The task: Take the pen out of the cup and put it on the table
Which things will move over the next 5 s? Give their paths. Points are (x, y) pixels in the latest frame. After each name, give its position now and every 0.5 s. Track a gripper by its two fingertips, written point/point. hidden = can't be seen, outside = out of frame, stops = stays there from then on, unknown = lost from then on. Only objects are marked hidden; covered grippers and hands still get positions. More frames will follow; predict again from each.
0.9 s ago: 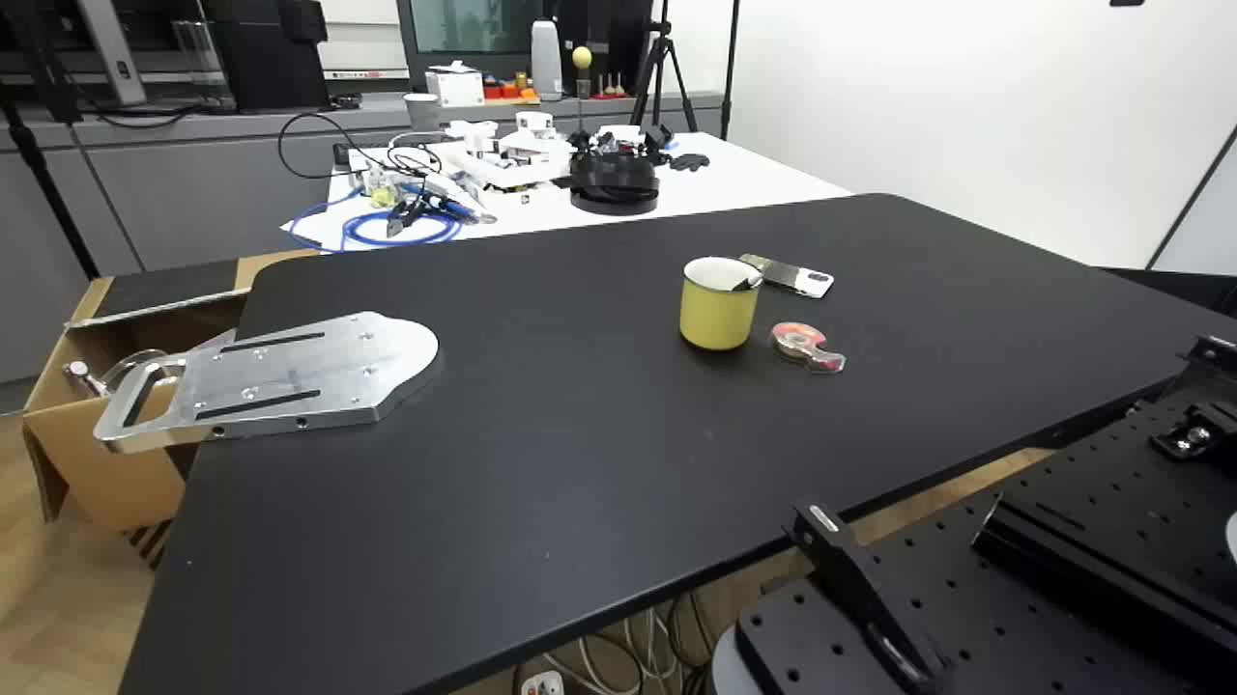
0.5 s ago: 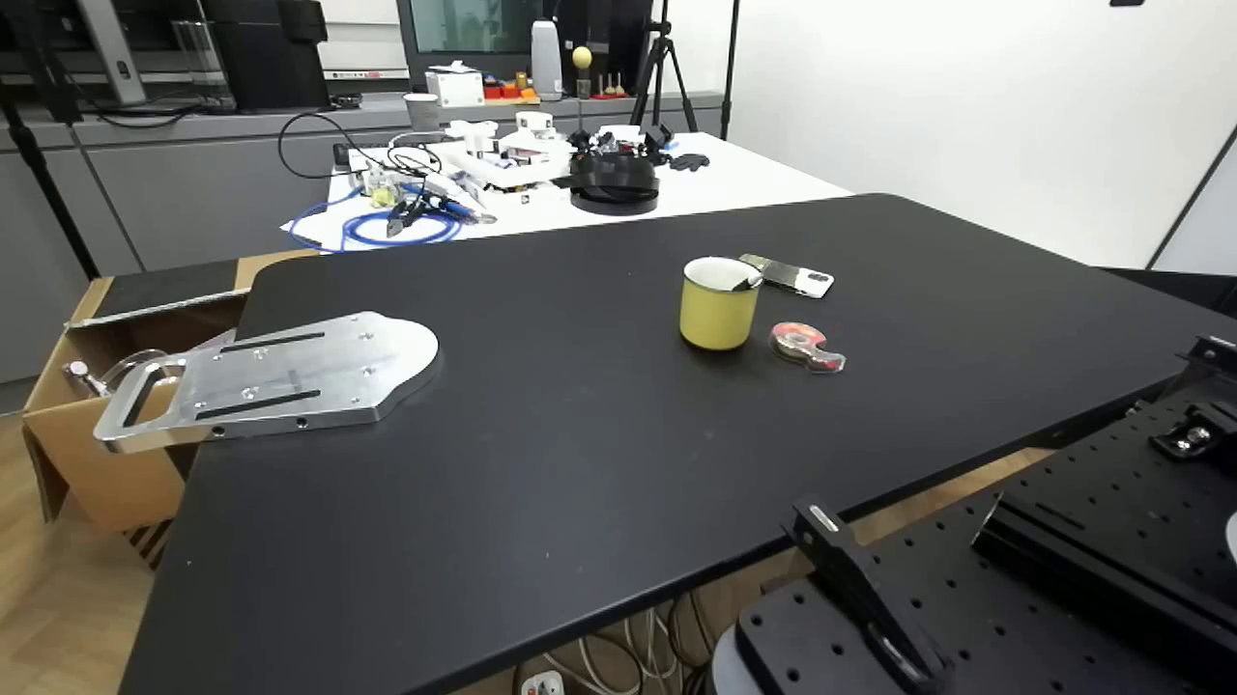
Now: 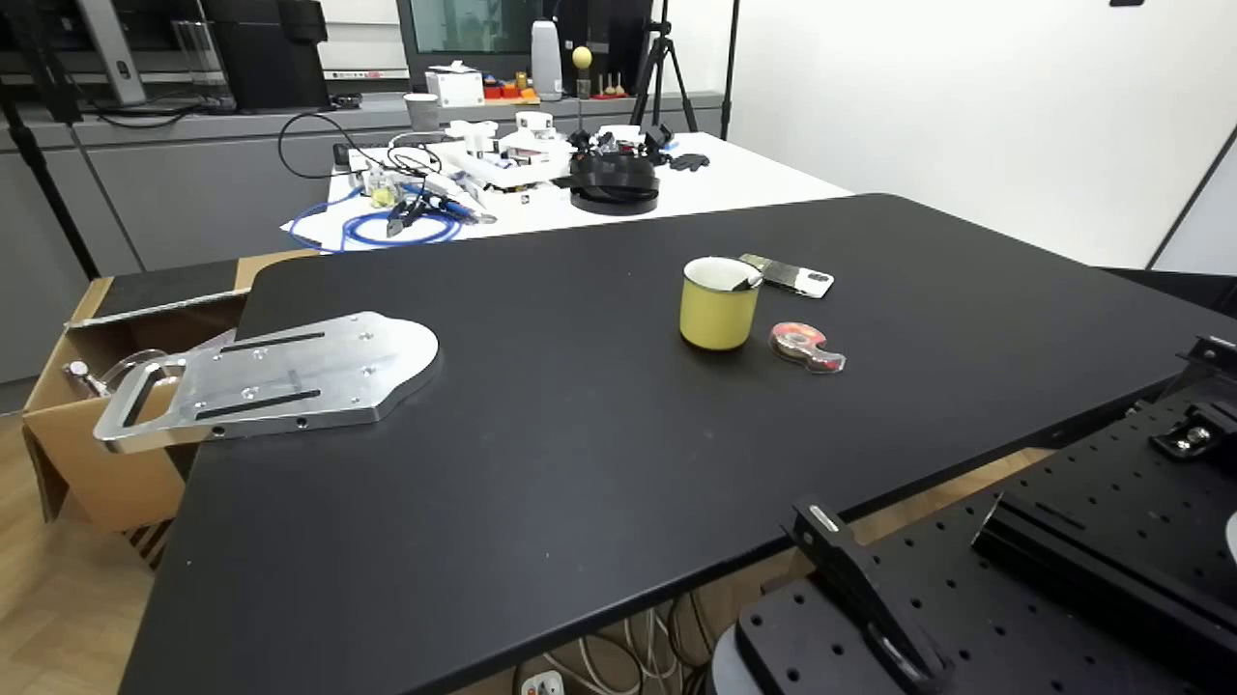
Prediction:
gripper: (1123, 4)/outside (1061, 6)/outside (923, 34)/(863, 38) (812, 93)/(745, 100) (763, 163)/(696, 164) (761, 206)/(694, 201) (784, 234)/(717, 229) (794, 258)/(726, 251) (795, 270)/(726, 262) (781, 281)/(737, 276) (761, 282)/(752, 281)

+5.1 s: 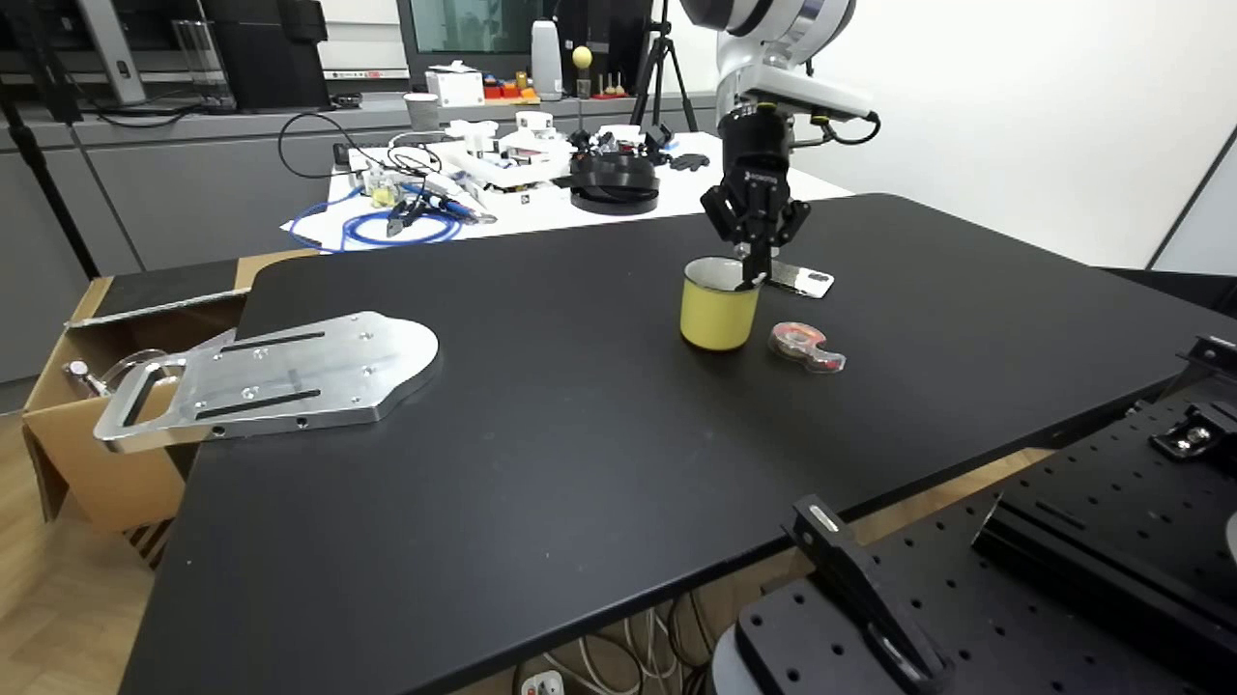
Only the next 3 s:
black and clear pen: (731, 297) (734, 290) (728, 234) (735, 205) (731, 235) hidden hidden
gripper: (761, 281)/(752, 280) (764, 273)/(756, 271) (754, 208)/(745, 205) (762, 175)/(754, 172) (754, 224)/(747, 223) (746, 280)/(740, 280) (745, 278)/(721, 278)

